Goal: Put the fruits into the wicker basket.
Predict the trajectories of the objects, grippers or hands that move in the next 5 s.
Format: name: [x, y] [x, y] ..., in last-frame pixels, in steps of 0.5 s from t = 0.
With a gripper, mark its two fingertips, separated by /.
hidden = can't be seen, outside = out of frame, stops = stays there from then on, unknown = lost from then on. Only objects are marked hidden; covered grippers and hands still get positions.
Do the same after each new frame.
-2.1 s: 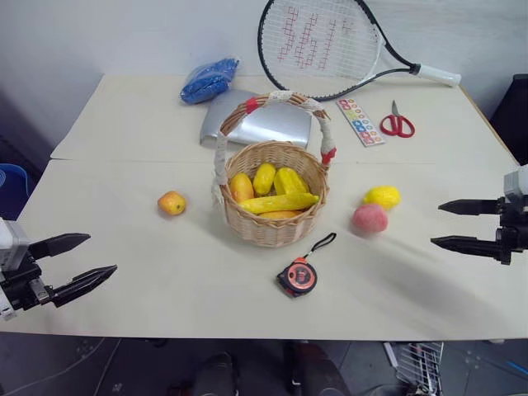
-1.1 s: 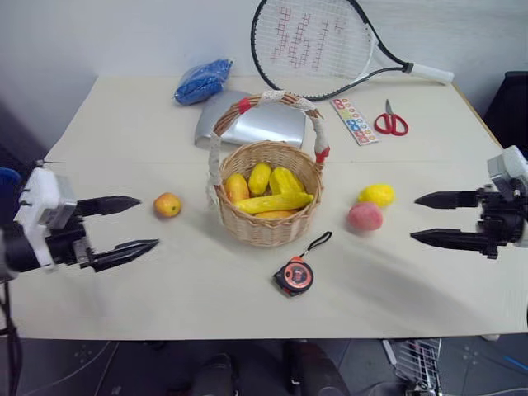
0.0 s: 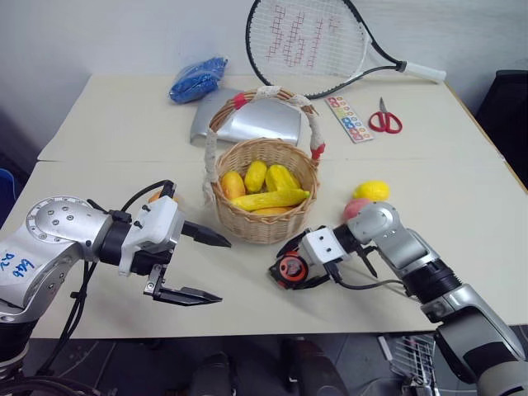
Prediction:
black and orange tape measure: [290, 270] [375, 255] [441, 238] stops
red and yellow wax apple: [167, 202] hidden hidden hidden hidden [169, 202] [175, 199] [167, 213] [246, 190] [288, 197] [290, 205]
left gripper: [231, 246]/[222, 300] [246, 220]/[243, 276] [256, 199]/[255, 252] [227, 194]/[221, 237] [190, 188]/[179, 217] [171, 189]/[157, 207] [183, 190]/[171, 204] [175, 210]/[171, 219] [240, 173]/[255, 200] [264, 158]/[281, 195] [237, 177]/[239, 223]
right gripper: [276, 256]/[291, 289] [353, 241]/[370, 275] [435, 229]/[425, 243] [402, 206]/[393, 232] [362, 179]/[355, 221] [340, 162]/[331, 212] [351, 157]/[338, 205] [374, 173]/[361, 219] [394, 204]/[381, 247] [400, 229]/[381, 268] [466, 245]/[436, 270]

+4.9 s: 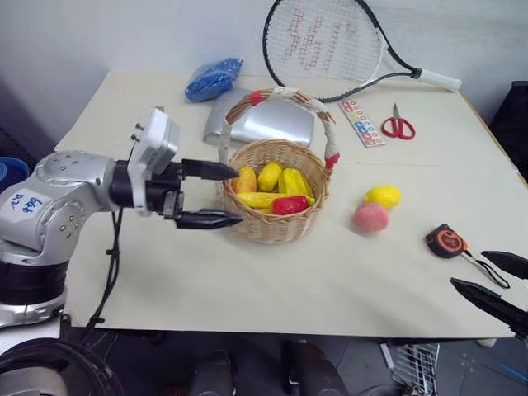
pink peach: [367, 216] [367, 216] [357, 207] [353, 213] [350, 211] [342, 199] [282, 175] [268, 184] [253, 191] [251, 195] [249, 195]
left gripper: [239, 174]/[243, 219] [229, 189]/[223, 239] [233, 176]/[228, 223] [231, 168]/[229, 215] [229, 161]/[229, 209] [227, 155]/[229, 202] [228, 153]/[231, 200] [231, 153]/[233, 201] [242, 153]/[243, 200] [248, 154]/[249, 204] [238, 145]/[242, 195]
right gripper: [481, 252]/[450, 280] [408, 214]/[379, 233] [371, 217]/[358, 224] [372, 207]/[357, 214] [366, 194]/[338, 210] [352, 188]/[325, 205] [290, 161]/[264, 183] [372, 167]/[348, 195] [441, 185]/[410, 200] [380, 179]/[356, 186] [376, 183]/[358, 200]

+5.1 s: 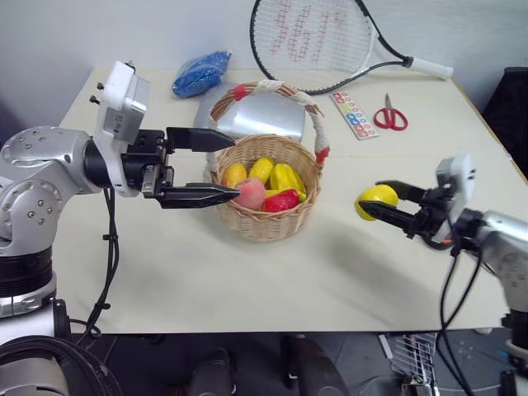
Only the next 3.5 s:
red and yellow wax apple: [281, 201] [283, 201] [285, 199] [287, 198] [307, 193] [389, 176] [415, 185] [421, 190]
pink peach: [249, 195] [248, 195] [253, 196] [254, 196] [274, 189] [356, 162] [387, 166] [396, 169]
yellow lemon: [376, 202] [302, 180] [259, 169] [261, 177] [280, 172] [366, 153] [396, 163] [401, 166]
wicker basket: [270, 181] [270, 181] [270, 181] [270, 180] [287, 171] [376, 149] [405, 159] [409, 163]
right gripper: [375, 184]/[359, 203] [308, 158]/[288, 185] [292, 147]/[264, 171] [348, 146]/[321, 163] [337, 145]/[324, 149] [434, 134]/[425, 136] [489, 163]/[470, 174] [521, 181]/[492, 201]

